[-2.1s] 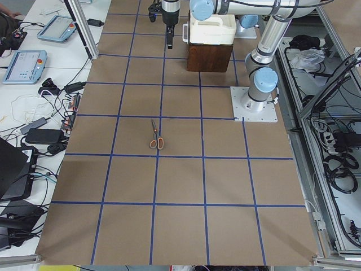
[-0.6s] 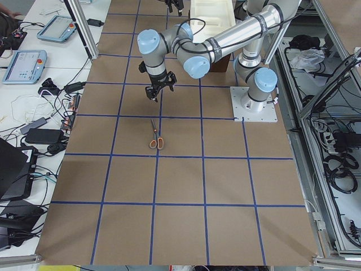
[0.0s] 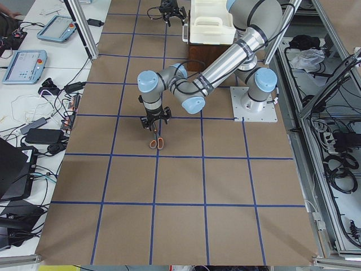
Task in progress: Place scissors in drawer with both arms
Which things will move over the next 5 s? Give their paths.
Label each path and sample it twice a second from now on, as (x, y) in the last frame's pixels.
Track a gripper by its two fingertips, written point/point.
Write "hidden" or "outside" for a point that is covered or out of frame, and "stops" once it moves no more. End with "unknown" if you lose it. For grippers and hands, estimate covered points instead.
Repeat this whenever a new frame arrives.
wooden drawer with white handle: (204, 37) (204, 37) (204, 37) (204, 37) (204, 37) (203, 37) (201, 37) (197, 37) (192, 37) (187, 37) (182, 37)
left gripper: (151, 130)/(167, 124) (148, 132)/(164, 128) (145, 134)/(162, 133) (145, 136)/(161, 135) (146, 136)/(162, 135) (148, 136)/(164, 135) (149, 136)/(164, 136) (150, 137)/(161, 137) (152, 138)/(159, 138) (153, 138)/(158, 138) (152, 136)/(157, 136)
right gripper: (169, 27)/(183, 25) (169, 30)/(184, 28) (170, 33)/(184, 31) (171, 36)/(185, 33) (172, 37)/(186, 34) (174, 38)/(185, 35) (174, 38)/(182, 36) (170, 38)/(178, 36) (165, 37)/(173, 35) (160, 36)/(169, 35) (154, 36)/(164, 35)

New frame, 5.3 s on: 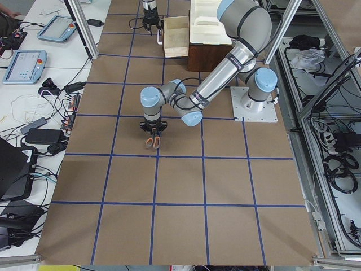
orange-handled scissors: (153, 135) (153, 121) (153, 106) (155, 88) (160, 68) (167, 49) (171, 42) (174, 39) (177, 38) (178, 39) (178, 41)
left gripper: (152, 135)/(156, 135) (152, 120)/(156, 120) (151, 105)/(156, 105) (153, 87)/(157, 87) (158, 67)/(162, 67) (165, 48)/(169, 48) (169, 41)/(174, 41) (172, 38)/(177, 38) (175, 36)/(180, 36) stops
right gripper: (151, 36)/(161, 34) (148, 34)/(158, 33) (144, 33)/(156, 32) (143, 33)/(155, 32) outside outside outside outside outside outside outside

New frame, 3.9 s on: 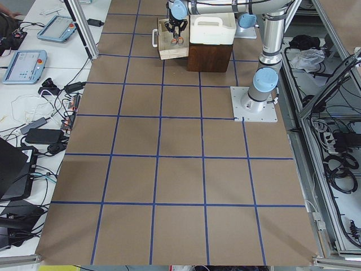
left gripper: (175, 36)/(179, 36) (175, 37)/(180, 37) (176, 38)/(182, 38) (176, 39)/(183, 38) (170, 34)/(180, 34) (163, 29)/(177, 29) (161, 32)/(174, 29) (161, 39)/(171, 31) (162, 44)/(168, 33) (167, 43)/(170, 34) (171, 42)/(172, 34)

